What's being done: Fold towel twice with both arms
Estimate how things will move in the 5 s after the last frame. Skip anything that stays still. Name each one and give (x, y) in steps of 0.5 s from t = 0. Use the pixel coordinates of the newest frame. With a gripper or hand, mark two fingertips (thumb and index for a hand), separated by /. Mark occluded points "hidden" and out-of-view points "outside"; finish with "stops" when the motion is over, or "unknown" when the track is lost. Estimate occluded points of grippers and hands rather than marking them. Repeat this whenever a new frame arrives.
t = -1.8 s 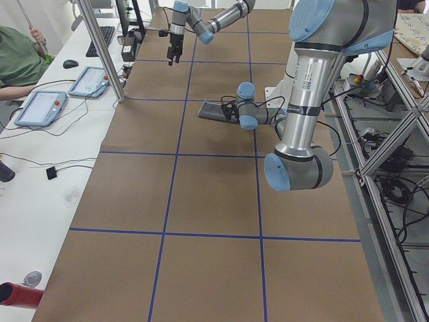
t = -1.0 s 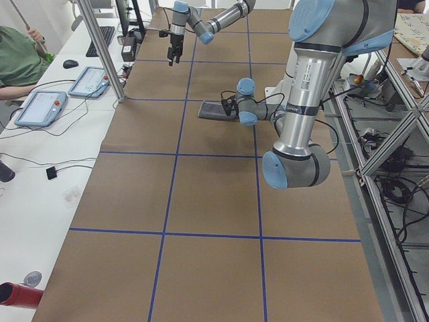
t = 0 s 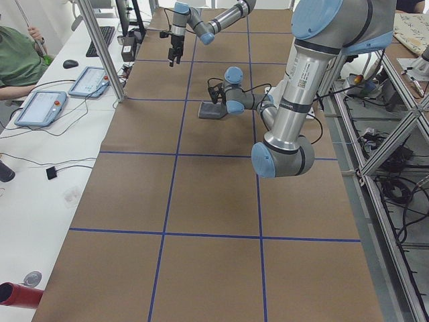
grey towel with pink side: (213, 110) (209, 110) (205, 110) (202, 109) (199, 108) (197, 108) (195, 107) stops
person's hand: (31, 28)/(29, 27) (33, 33)/(31, 32) (36, 37)/(33, 37) (38, 41)/(35, 41) (39, 46)/(36, 46) (40, 50)/(37, 50) stops
robot's left gripper: (224, 99)/(223, 99) (213, 100)/(212, 100) (209, 100)/(209, 100) (202, 98)/(202, 98) (195, 96)/(195, 96) (192, 96)/(192, 96) (189, 96)/(189, 96) (186, 97)/(186, 97) (187, 99)/(182, 92) (188, 103)/(180, 91) (186, 102)/(178, 90)

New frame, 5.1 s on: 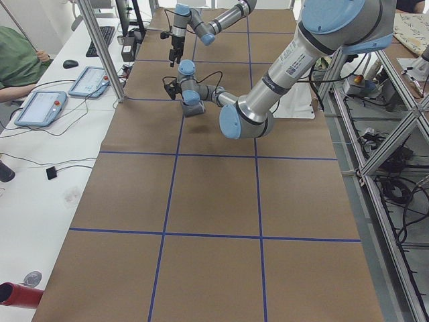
person's hand: (39, 52)/(37, 52) (40, 54)/(38, 55) (41, 56)/(39, 57) (43, 57)/(41, 58) (44, 53)/(42, 54) (46, 49)/(44, 50) (48, 47)/(46, 47) (49, 48)/(49, 49) (50, 50)/(53, 50) stops
robot's left gripper: (185, 102)/(177, 90) (182, 102)/(174, 90) (180, 105)/(173, 93) (179, 102)/(172, 90) (179, 97)/(172, 85) (171, 91)/(164, 78) (154, 90)/(149, 77) (134, 106)/(138, 96) (126, 134)/(135, 122) (135, 172)/(143, 155) (147, 210)/(154, 191)
robot's right gripper: (173, 65)/(179, 61) (173, 64)/(178, 61) (172, 63)/(178, 60) (171, 62)/(178, 59) (169, 58)/(175, 55) (166, 45)/(172, 41) (170, 29)/(173, 23) (180, 15)/(180, 7) (193, 4)/outside (202, 3)/outside (209, 4)/outside

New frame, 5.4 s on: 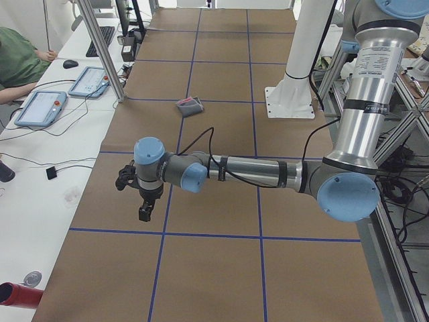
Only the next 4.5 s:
robot's left gripper: (150, 216)/(159, 195) (176, 215)/(182, 193) (187, 222)/(192, 200) (194, 227)/(199, 203) (197, 233)/(200, 209) stops

